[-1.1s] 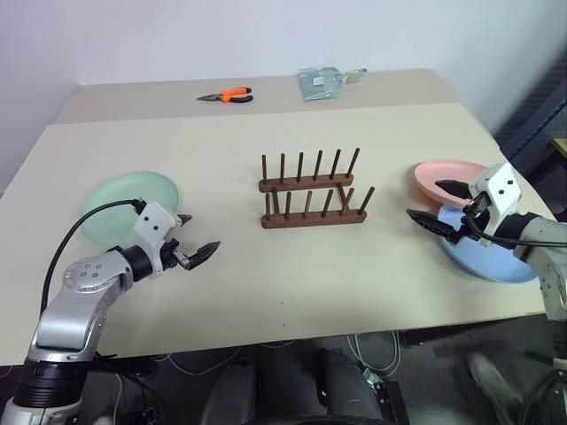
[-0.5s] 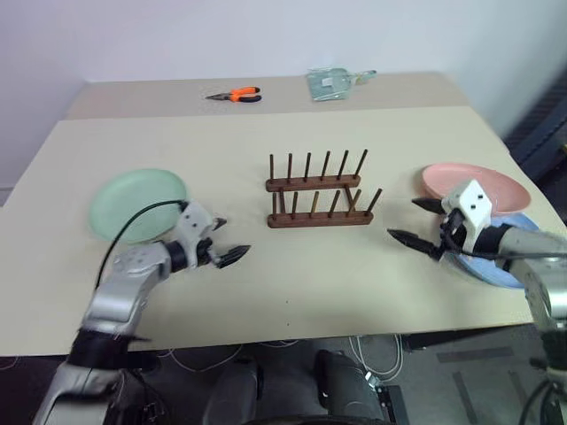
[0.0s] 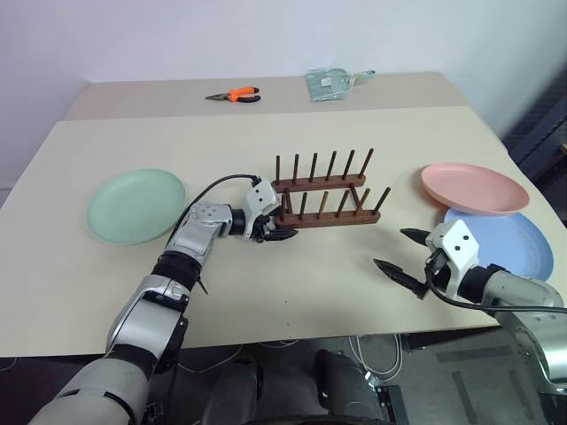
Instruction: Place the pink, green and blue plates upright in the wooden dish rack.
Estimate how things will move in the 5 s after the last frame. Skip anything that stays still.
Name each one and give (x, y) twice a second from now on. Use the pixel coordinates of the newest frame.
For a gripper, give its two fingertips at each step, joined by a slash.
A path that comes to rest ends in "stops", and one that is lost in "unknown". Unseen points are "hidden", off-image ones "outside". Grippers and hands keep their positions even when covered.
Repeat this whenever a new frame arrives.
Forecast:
wooden dish rack: (327, 193) (332, 201) (333, 211) (335, 221) (324, 191) (321, 188) (322, 188) (326, 189) stops
pink plate: (475, 189) (473, 188) (471, 188) (470, 188) (465, 186) (467, 181) (484, 160) (431, 116) (393, 118) (384, 147) (383, 158)
blue plate: (499, 244) (497, 244) (495, 243) (493, 243) (490, 240) (488, 237) (490, 238) (495, 241) stops
left gripper: (299, 232)/(285, 211) (300, 243)/(292, 230) (302, 258)/(296, 247) (303, 274)/(299, 264) (291, 236)/(286, 230) (286, 237)/(282, 230) (315, 254)/(312, 245) (307, 250)/(304, 241) (305, 249)/(302, 240) (305, 250)/(301, 241) (209, 208)/(155, 187)
right gripper: (373, 259)/(400, 230) (376, 258)/(399, 236) (375, 256)/(393, 242) (374, 255)/(386, 249) (379, 220)/(391, 209) (455, 207)/(474, 180) (489, 192)/(496, 186) (429, 148)/(438, 143) (387, 139)/(400, 134) (375, 152)/(390, 147) (361, 144)/(390, 101)

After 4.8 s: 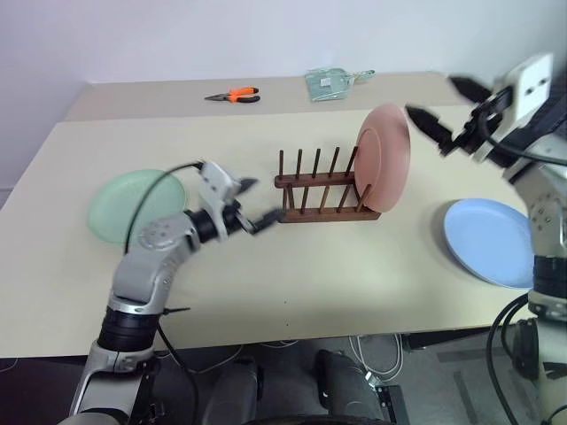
green plate: (136, 206) (136, 206) (150, 203) (228, 148) (268, 127) (312, 113) (340, 127) (334, 158) (341, 160) stops
blue plate: (498, 243) (498, 243) (501, 246) (494, 242) (490, 240) (490, 240) (490, 240) (492, 240) (499, 244) (499, 243) (459, 96)
left gripper: (284, 212)/(258, 181) (96, 204)/(2, 197) (120, 227)/(110, 218) (182, 150)/(176, 151) (172, 93)/(153, 108) (218, 154)/(191, 152) (279, 230)/(257, 208) (283, 234)/(260, 211) (295, 238)/(275, 213) (299, 240)/(279, 214) (280, 228)/(259, 205)
right gripper: (406, 106)/(448, 77) (294, 201)/(303, 137) (285, 220)/(297, 168) (275, 200)/(278, 159) (276, 178)/(274, 159) (309, 137)/(313, 134) (330, 121)/(347, 118) (321, 126)/(356, 115) (474, 157)/(511, 137) (434, 255)/(454, 243) (429, 96)/(444, 91)

